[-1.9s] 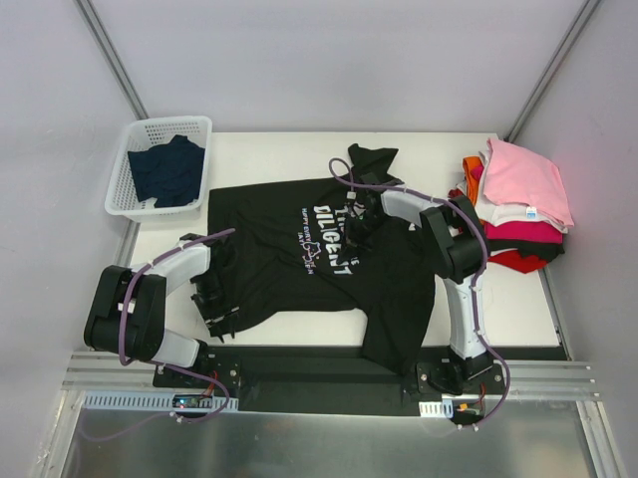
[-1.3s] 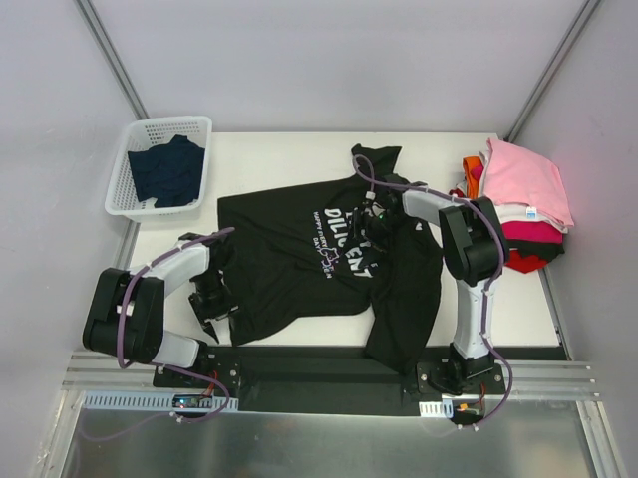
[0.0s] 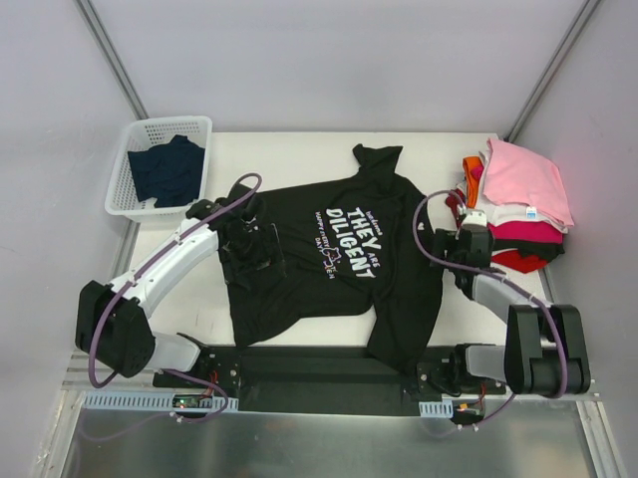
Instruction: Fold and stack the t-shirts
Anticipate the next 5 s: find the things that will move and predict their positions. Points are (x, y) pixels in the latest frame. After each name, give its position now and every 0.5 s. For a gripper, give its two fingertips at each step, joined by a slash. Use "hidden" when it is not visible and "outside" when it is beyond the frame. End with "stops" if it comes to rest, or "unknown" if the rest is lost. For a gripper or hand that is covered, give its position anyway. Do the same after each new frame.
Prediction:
robot's right gripper: (438, 253)/(471, 257) (434, 235)/(466, 236) (432, 233)/(464, 234) (444, 232)/(477, 236) (445, 240)/(477, 246) (436, 236)/(469, 238) stops

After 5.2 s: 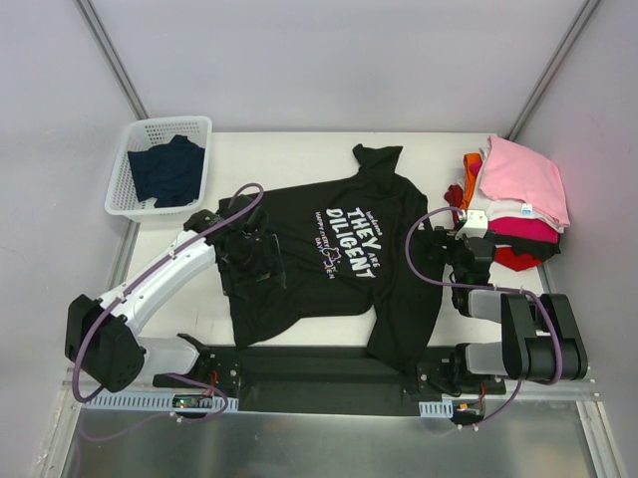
robot's left gripper: (249, 296)/(284, 285) (253, 295)/(289, 287) (253, 289)/(288, 282) (251, 247)/(280, 234) (236, 186)/(237, 186) (204, 169)/(205, 168) (191, 161)/(191, 160) (187, 171)/(187, 170) (180, 203)/(186, 176) (192, 209)/(212, 188) (227, 215)/(246, 210)
robot's right gripper: (436, 236)/(470, 239) (436, 236)/(469, 238) (439, 183)/(481, 187) (419, 258)/(453, 267) (427, 294)/(441, 297) (429, 294)/(454, 296) (419, 294)/(453, 295) (418, 299)/(453, 295) (409, 288)/(425, 287) (383, 255)/(417, 253) (398, 239)/(433, 236)

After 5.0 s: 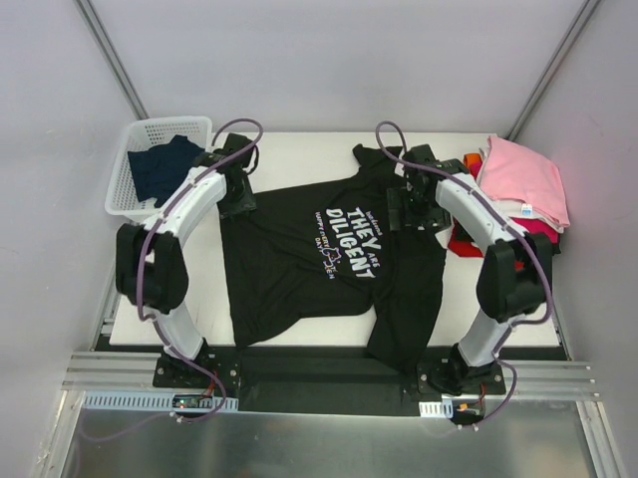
robot's left gripper: (233, 217)/(246, 214) (216, 207)/(221, 207) (188, 207)/(192, 208) (220, 205)/(222, 205) (244, 200)/(245, 200) (245, 196)/(261, 194) (242, 214)/(261, 212) (226, 227)/(231, 225) (266, 243)/(266, 243) (263, 237)/(264, 237) (251, 224)/(252, 224)
robot's right gripper: (397, 234)/(431, 232) (388, 209)/(417, 211) (381, 216)/(411, 216) (400, 227)/(407, 226) (397, 231)/(430, 225) (403, 241)/(437, 239) (410, 245)/(445, 242) (418, 223)/(435, 222) (411, 239)/(411, 239) (403, 250)/(403, 250) (403, 250)/(403, 250)

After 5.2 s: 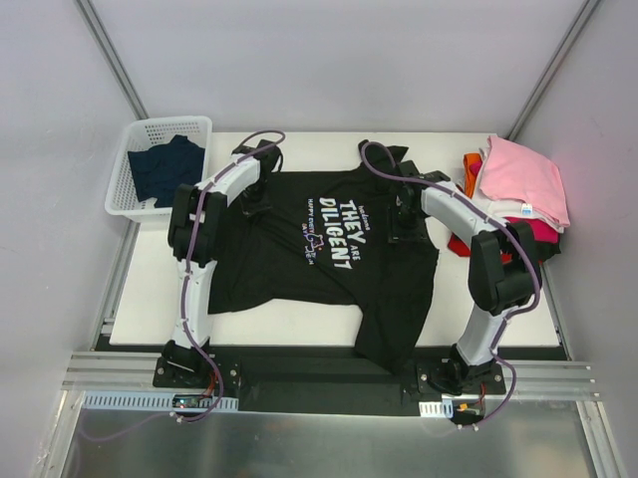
robot's left gripper: (250, 222)/(251, 222) (248, 203)/(256, 201) (261, 265)/(274, 264) (246, 287)/(258, 285) (244, 290)/(256, 288) (239, 298)/(251, 296) (236, 302)/(248, 300) (235, 304)/(246, 302) (232, 308)/(244, 307) (229, 310)/(241, 308) (227, 311)/(239, 311)
robot's right gripper: (394, 249)/(410, 249) (392, 261)/(426, 261) (399, 302)/(433, 303) (389, 330)/(424, 328) (374, 350)/(409, 342) (376, 353)/(411, 349) (382, 358)/(414, 356) (386, 345)/(417, 350) (387, 336)/(412, 348) (385, 352)/(412, 361) (374, 364)/(393, 369)

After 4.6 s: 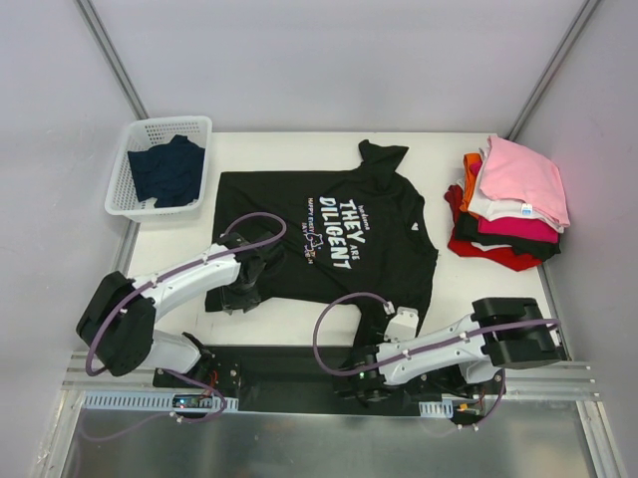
robot's left gripper: (228, 310)/(240, 308) (228, 311)/(240, 311) (227, 311)/(239, 311) (224, 313)/(235, 313) (219, 314)/(230, 313) (204, 308)/(227, 307) (196, 305)/(223, 296) (207, 303)/(232, 297) (197, 305)/(220, 296) (194, 295)/(215, 281) (187, 309)/(203, 296)
robot's right gripper: (382, 357)/(409, 365) (367, 365)/(388, 370) (393, 362)/(411, 367) (395, 364)/(395, 364) (385, 353)/(385, 353) (389, 334)/(389, 334) (410, 313)/(410, 313) (428, 307)/(428, 307) (433, 311)/(433, 311) stops

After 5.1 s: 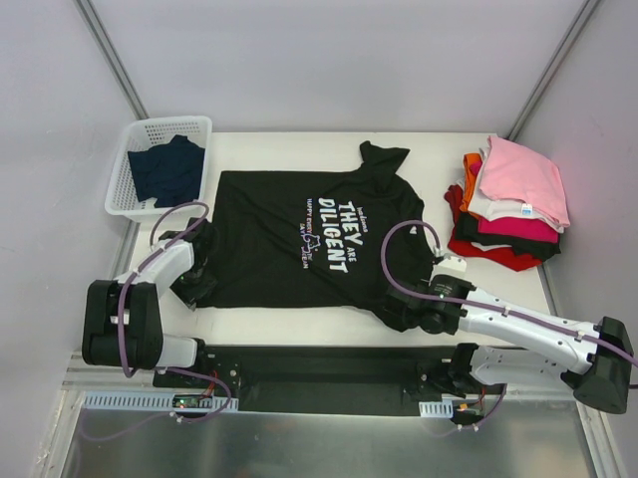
black t-shirt with white lettering: (322, 239) (321, 240) (322, 236) (323, 230) (325, 227) stops
robot's left gripper: (189, 308)/(200, 299) (195, 303)/(196, 302) (196, 270)/(197, 269) (208, 248)/(209, 247) (213, 231)/(214, 231) (212, 228)/(213, 227) (212, 230)/(213, 230) (202, 214)/(233, 201) (224, 243)/(255, 234) (234, 247)/(263, 238) (235, 244)/(265, 235)
robot's right gripper: (434, 314)/(434, 314) (434, 316)/(434, 316) (431, 302)/(431, 302) (439, 275)/(439, 275) (436, 246)/(436, 246) (434, 230)/(434, 230) (420, 226)/(422, 227) (404, 220)/(436, 226) (407, 240)/(435, 246) (397, 234)/(416, 238) (387, 240)/(405, 243)

